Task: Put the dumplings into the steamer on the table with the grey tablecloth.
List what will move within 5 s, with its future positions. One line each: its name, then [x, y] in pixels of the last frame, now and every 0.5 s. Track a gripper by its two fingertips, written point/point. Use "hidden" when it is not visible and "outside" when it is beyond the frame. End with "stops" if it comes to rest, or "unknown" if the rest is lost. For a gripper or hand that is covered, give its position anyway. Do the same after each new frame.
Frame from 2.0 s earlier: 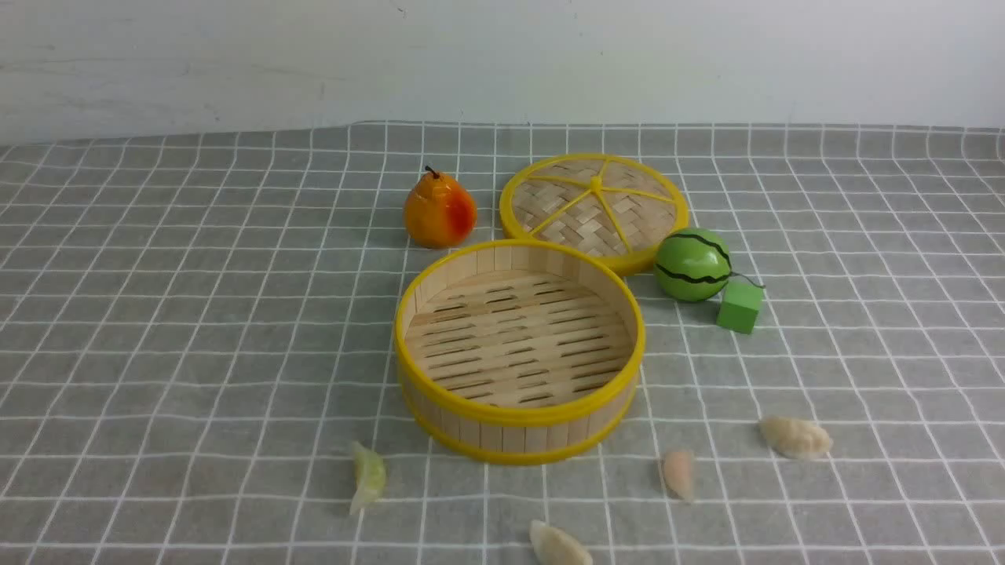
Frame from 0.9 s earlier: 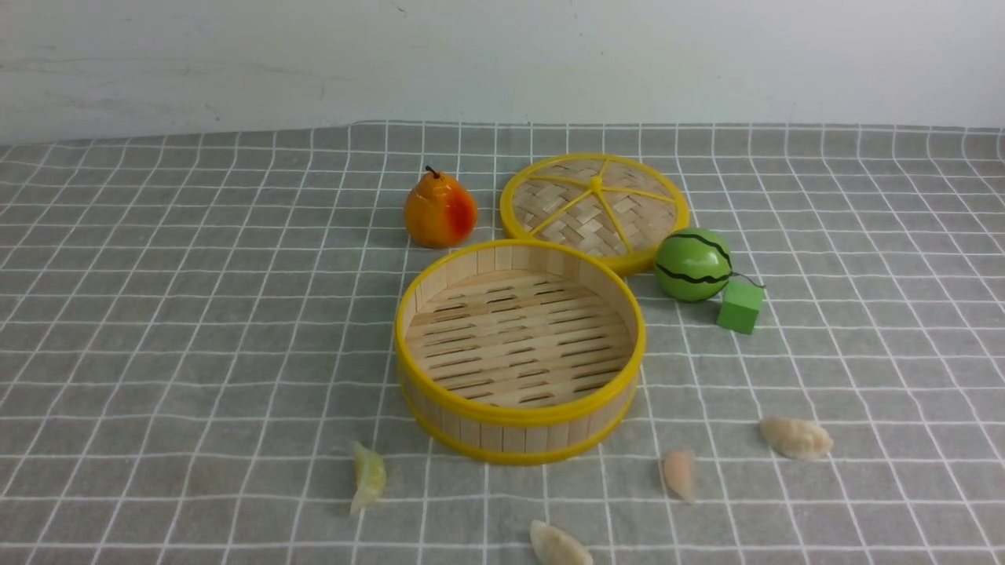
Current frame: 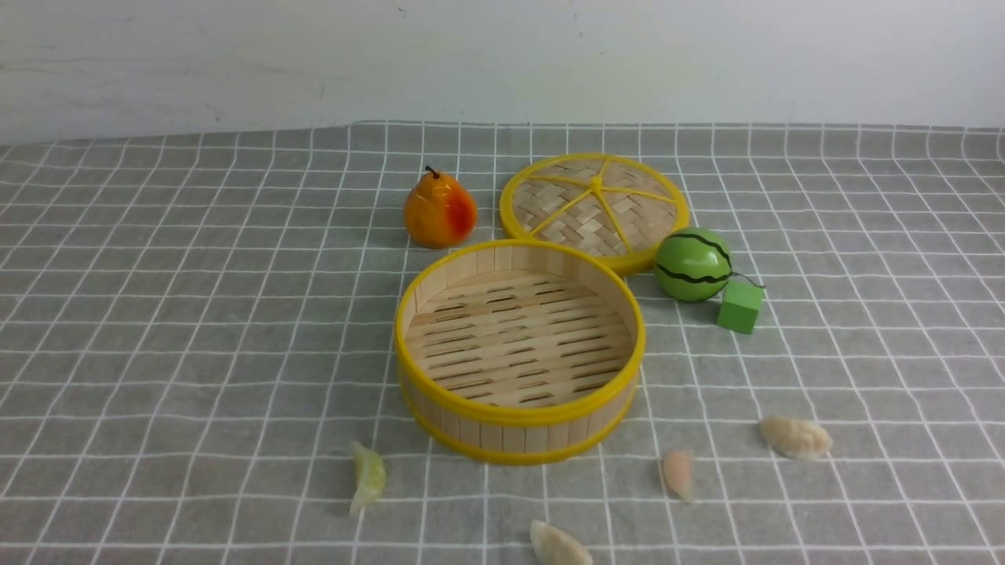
pale green dumpling: [369, 477] [369, 477] [369, 477] [369, 477] [366, 474] [353, 461] [418, 353] [480, 317] stops
robot's left gripper: outside outside [106, 516]/[106, 516] [224, 509]/[243, 512] [342, 469]/[412, 475] [373, 473]/[397, 475] [417, 293]/[443, 295] [490, 302]/[512, 301] [463, 228]/[519, 229] outside [62, 483]/[62, 483]
robot's right gripper: outside outside outside [847, 557]/[848, 556] outside outside [817, 561]/[821, 556] outside [818, 520]/[822, 515] [653, 492]/[655, 489] [566, 548]/[594, 511]

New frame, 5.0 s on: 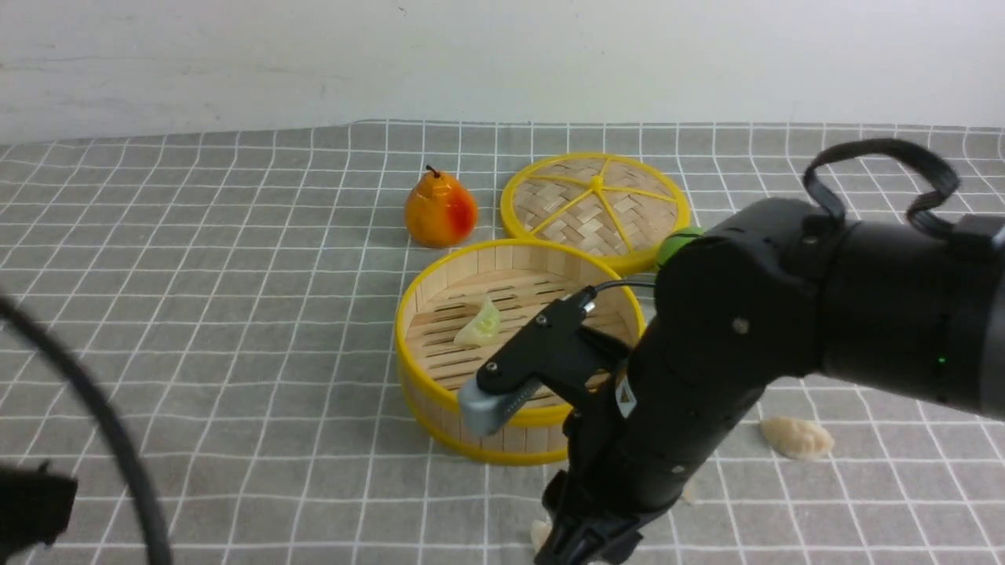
white dumpling: [561, 546] [561, 546] [554, 479] [551, 311] [560, 321] stops
pink dumpling: [678, 474] [678, 474] [678, 474] [678, 474] [678, 474] [678, 474] [678, 474] [680, 474] [681, 452] [631, 363] [509, 366]
robot's left gripper: [62, 483]/[62, 483] outside outside outside stops
robot's right gripper: [566, 548]/[594, 511] outside/[566, 523] [531, 486]/[552, 461] [534, 298]/[558, 286] [536, 323]/[576, 308] [615, 281]/[675, 244] [733, 426]/[786, 394] [659, 470]/[709, 449] [664, 478]/[692, 468] [594, 318]/[615, 308] [491, 366]/[511, 355]

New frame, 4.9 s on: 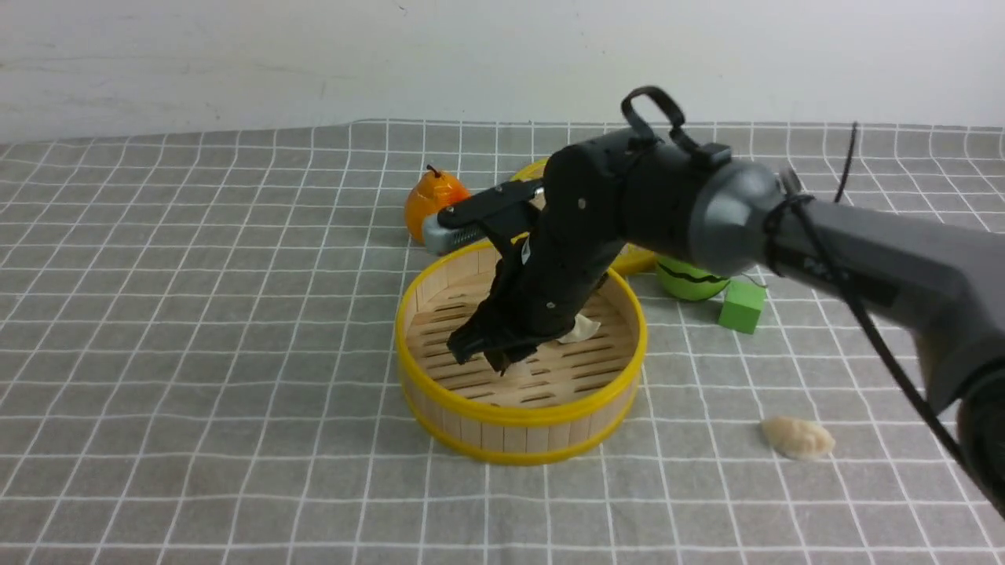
beige dumpling: [796, 436] [796, 436] [795, 432] [794, 420] [792, 409] [701, 390] [587, 371] [542, 363] stops
robot's right gripper: [494, 357]/[512, 347] [514, 349]/[567, 313] [746, 408]/[793, 372] [760, 447]/[796, 409] [777, 437]/[794, 419] [539, 314]/[561, 300] [522, 356]/[550, 341] [605, 245]/[612, 240] [779, 273]/[779, 272] [950, 371]/[950, 371] outside

